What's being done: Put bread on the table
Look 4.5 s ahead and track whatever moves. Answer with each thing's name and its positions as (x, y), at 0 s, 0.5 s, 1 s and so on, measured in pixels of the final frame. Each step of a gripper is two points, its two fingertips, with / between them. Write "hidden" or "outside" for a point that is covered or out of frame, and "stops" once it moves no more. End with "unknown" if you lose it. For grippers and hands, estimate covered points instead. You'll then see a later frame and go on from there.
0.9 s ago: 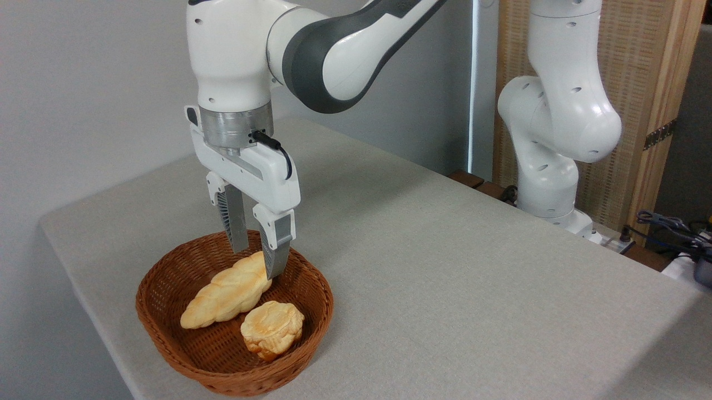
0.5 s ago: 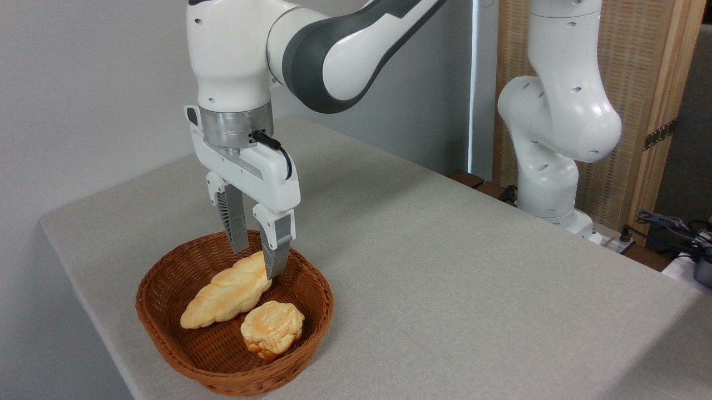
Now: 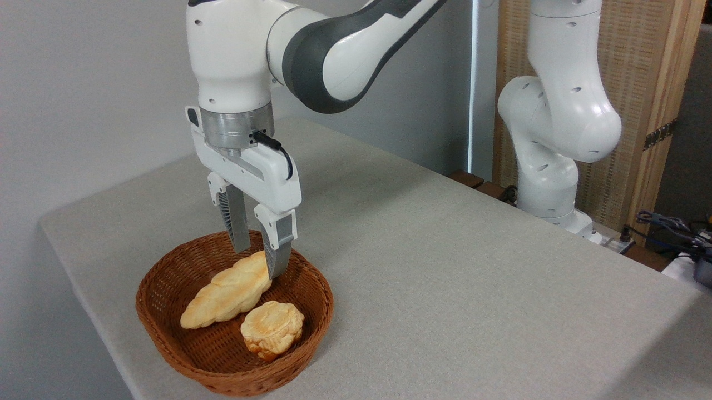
long braided bread: (228, 291) (228, 291) (228, 291) (228, 291) (228, 291) (226, 290) (238, 271) (312, 232) (343, 224) (362, 231)
robot gripper: (241, 251)/(275, 278) (245, 255)/(277, 281) (245, 258)/(276, 284) (243, 262)/(272, 287) (244, 266)/(265, 284) (243, 262)/(259, 278) (252, 240)/(270, 255) (320, 200)/(341, 214) (346, 194)/(368, 207) (332, 191)/(362, 213)

